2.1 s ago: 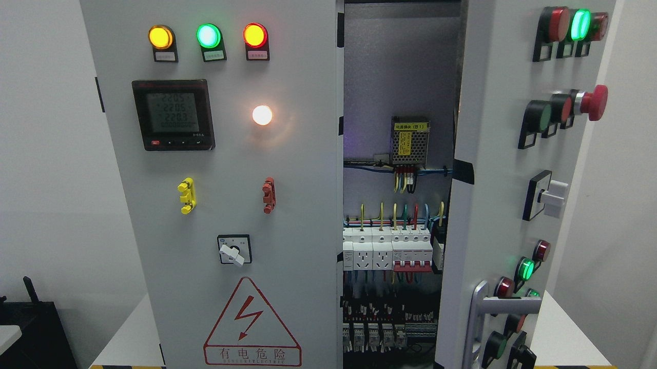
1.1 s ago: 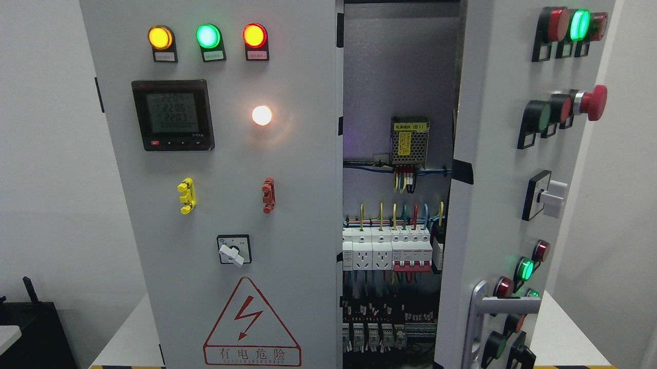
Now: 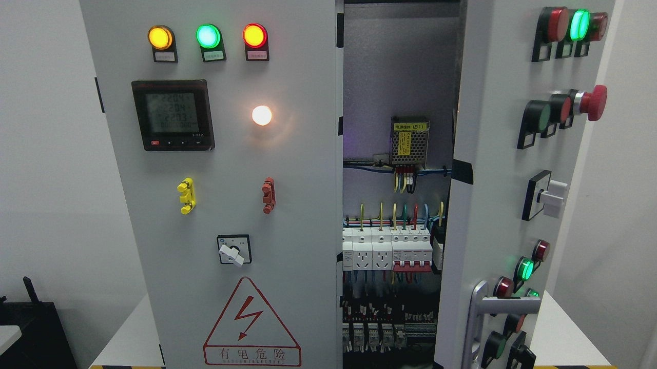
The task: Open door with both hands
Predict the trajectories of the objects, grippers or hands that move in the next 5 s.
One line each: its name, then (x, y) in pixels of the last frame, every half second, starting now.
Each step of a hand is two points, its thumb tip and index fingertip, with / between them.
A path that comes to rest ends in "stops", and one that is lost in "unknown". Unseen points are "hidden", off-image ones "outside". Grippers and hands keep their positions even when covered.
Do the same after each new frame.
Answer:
left robot hand: outside outside outside outside outside (0, 368)/(108, 357) (4, 327)/(114, 305) (39, 257)/(151, 237) (96, 237)/(197, 234) (148, 218)/(242, 229) (196, 201)/(285, 224)

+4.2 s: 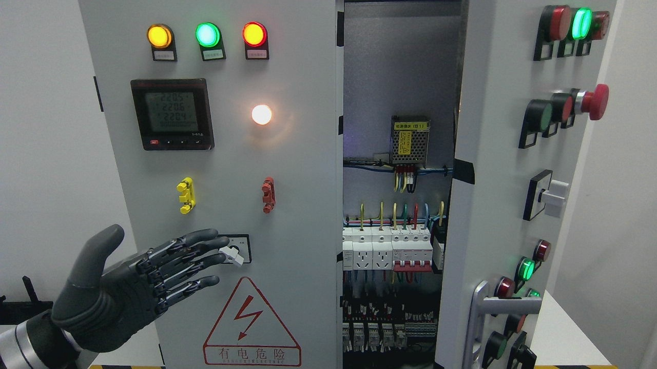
grey cabinet door with push buttons and handle: (524, 187) (524, 187) (524, 187) (524, 187) (524, 187) (524, 187) (524, 187) (541, 188) (587, 192) (605, 194) (613, 195)
left robot hand: (120, 229)/(217, 233) (168, 211)/(260, 227) (216, 194)/(303, 222) (266, 173)/(351, 211) (322, 148)/(406, 194) (364, 144)/(445, 193) (405, 141)/(483, 192) (439, 135)/(518, 190) (497, 139)/(581, 199) (538, 138)/(623, 199) (570, 135)/(654, 196)

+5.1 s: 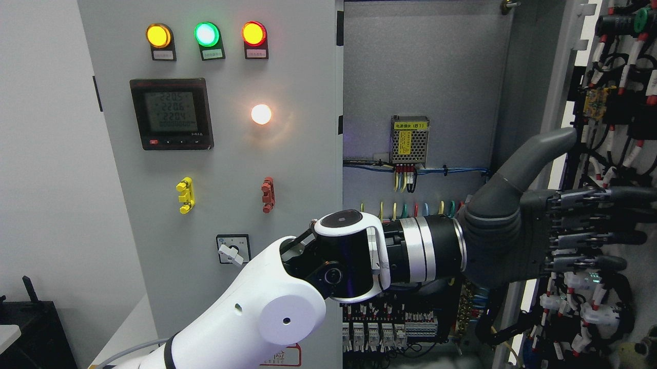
left robot hand: (575, 133)/(656, 195) (601, 152)/(656, 213) (631, 178)/(656, 236) (654, 211)/(656, 267) (656, 228)/(656, 284) (633, 210)/(656, 270) (535, 180)/(598, 237) (424, 204)/(490, 247) (357, 255)/(415, 288) (308, 309)/(359, 338) (275, 353)/(321, 365)

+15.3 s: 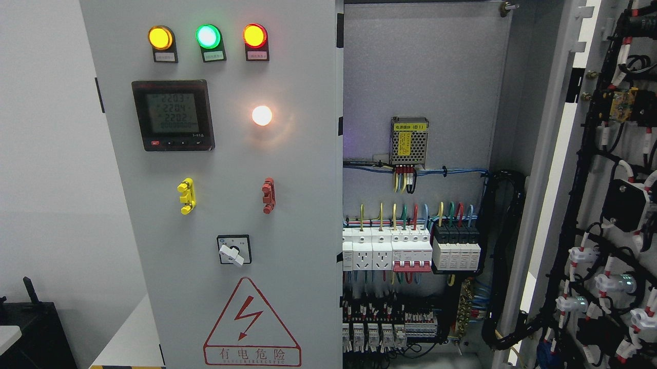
right robot hand: outside outside outside outside outside (498, 368)/(422, 363) (482, 368)/(402, 340) (469, 368)/(385, 322) (462, 368)/(375, 313) (458, 368)/(370, 306) (454, 368)/(364, 298)

